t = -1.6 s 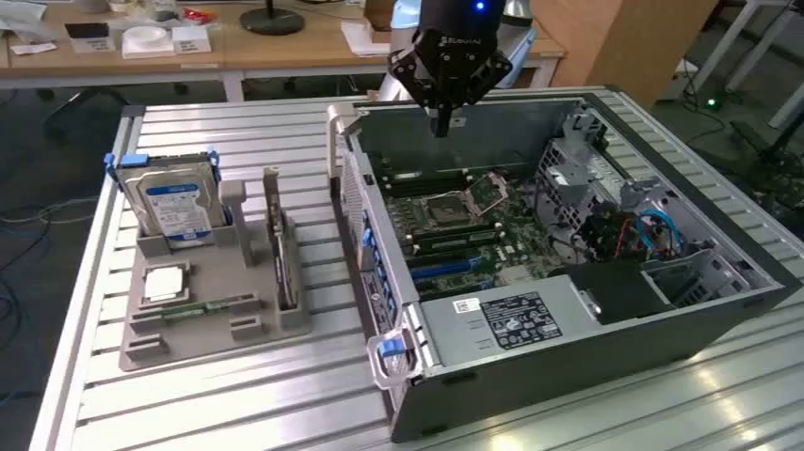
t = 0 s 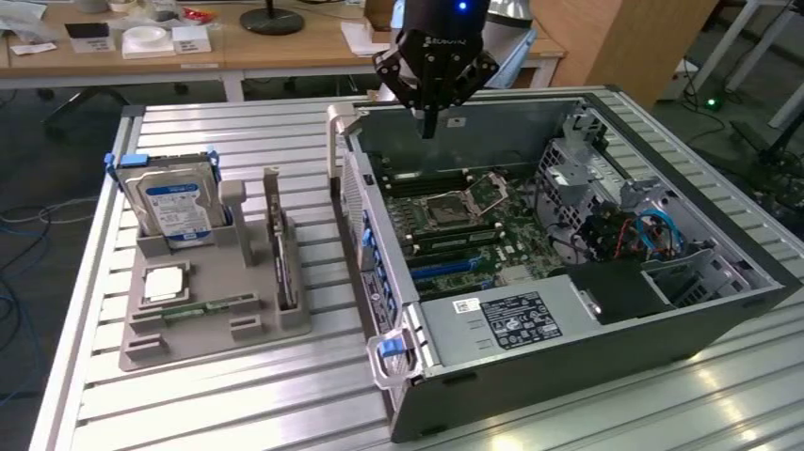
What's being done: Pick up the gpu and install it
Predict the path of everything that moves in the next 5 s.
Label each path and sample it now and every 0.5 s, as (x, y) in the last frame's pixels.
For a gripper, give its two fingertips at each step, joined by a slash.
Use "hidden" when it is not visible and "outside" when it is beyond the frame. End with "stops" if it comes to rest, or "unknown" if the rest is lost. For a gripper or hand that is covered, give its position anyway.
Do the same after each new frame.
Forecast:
gripper: (425, 134)/(424, 134) (419, 135)/(418, 135) (413, 135)/(413, 135) (407, 136)/(407, 136) (401, 137)/(401, 137) (393, 138)/(393, 138) (385, 139)/(385, 139) (376, 140)/(376, 140) (368, 141)/(368, 141) (359, 142)/(359, 142) (349, 144)/(349, 144)

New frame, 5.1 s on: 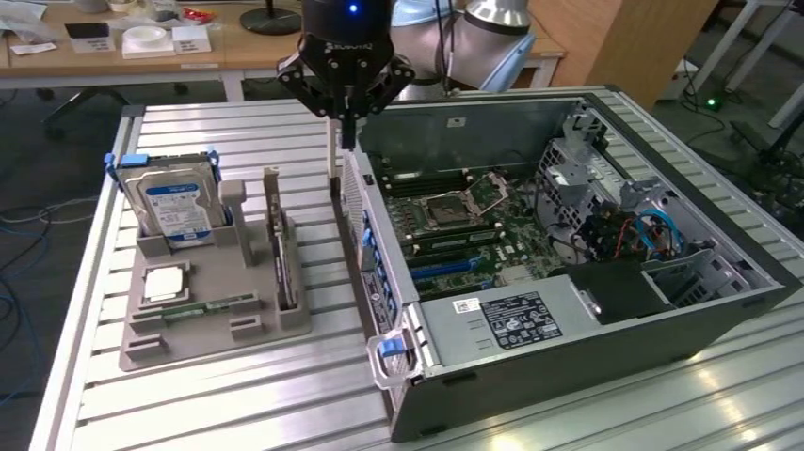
gripper: (347, 144)/(347, 144) (336, 145)/(336, 145) (321, 148)/(321, 148) (306, 150)/(306, 150) (290, 152)/(290, 152) (274, 153)/(274, 153) (259, 155)/(258, 155) (252, 156)/(252, 156) stops

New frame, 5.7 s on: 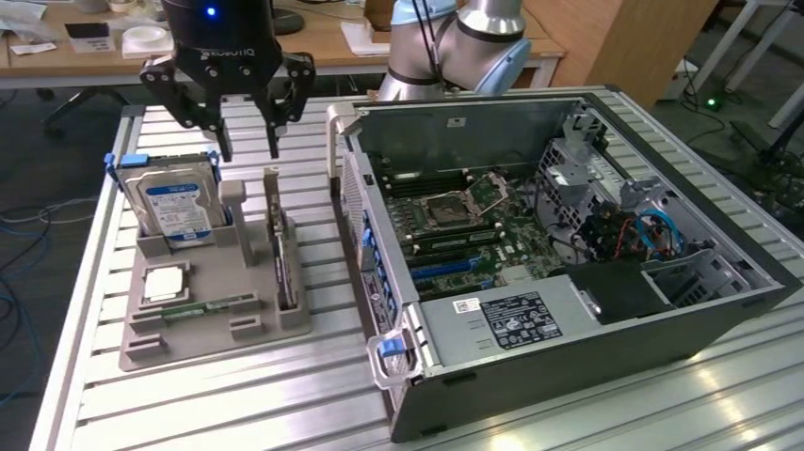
gripper: (269, 154)/(234, 156) (276, 153)/(226, 156) (276, 156)/(226, 161) (277, 162)/(228, 168) (279, 169)/(230, 174) (281, 175)/(233, 181) (282, 181)/(235, 187) (284, 187)/(238, 193) (285, 193)/(240, 199) (286, 198)/(241, 204) (287, 202)/(242, 208)

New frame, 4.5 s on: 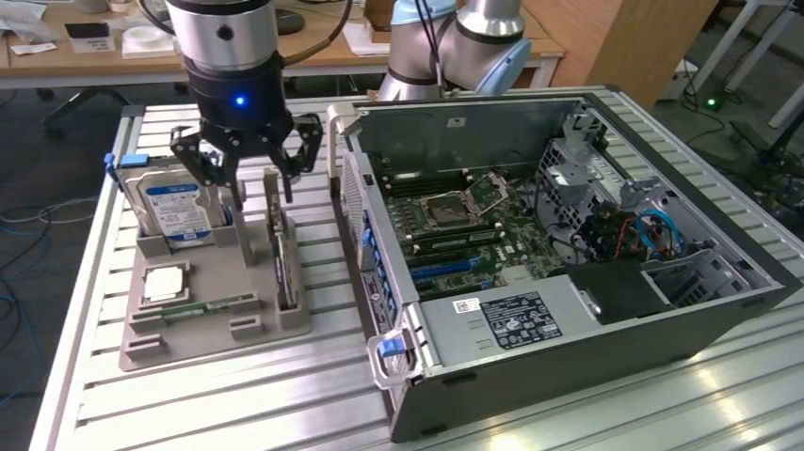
gripper: (286, 198)/(241, 204) (287, 202)/(242, 208) (290, 204)/(240, 211) (291, 209)/(241, 216) (292, 214)/(243, 221) (293, 219)/(245, 226) (294, 225)/(247, 232) (296, 229)/(249, 236) (297, 233)/(251, 240) (298, 238)/(253, 245) (299, 242)/(254, 250)

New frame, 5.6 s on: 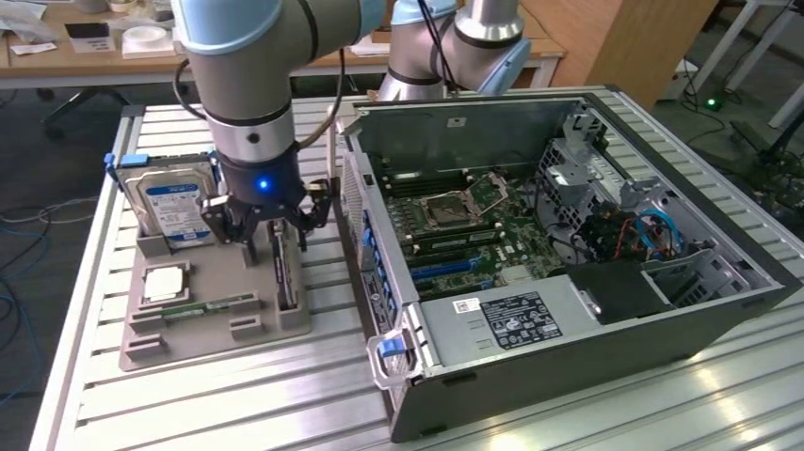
gripper: (300, 247)/(256, 255) (301, 252)/(257, 259) (302, 256)/(259, 263) (303, 259)/(260, 267) (303, 259)/(260, 267) (302, 260)/(261, 267) (300, 261)/(264, 267) (297, 262)/(267, 267) (294, 262)/(270, 267) stops

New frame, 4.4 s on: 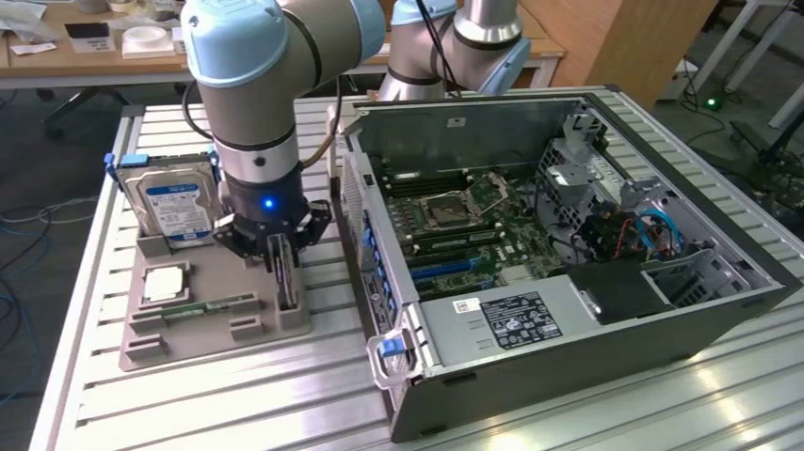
graphics card: (280, 249) (280, 249) (280, 249) (280, 249) (280, 249) (280, 249) (280, 247) (279, 241) (278, 233) (276, 225) (275, 218)
gripper: (294, 262)/(270, 267) (291, 263)/(273, 267) (291, 263)/(274, 267) (289, 264)/(275, 266) (289, 264)/(275, 266) (289, 264)/(275, 266) (289, 261)/(275, 264) (288, 254)/(273, 257) (287, 247)/(272, 249) (286, 240)/(271, 242) (285, 233)/(270, 236)

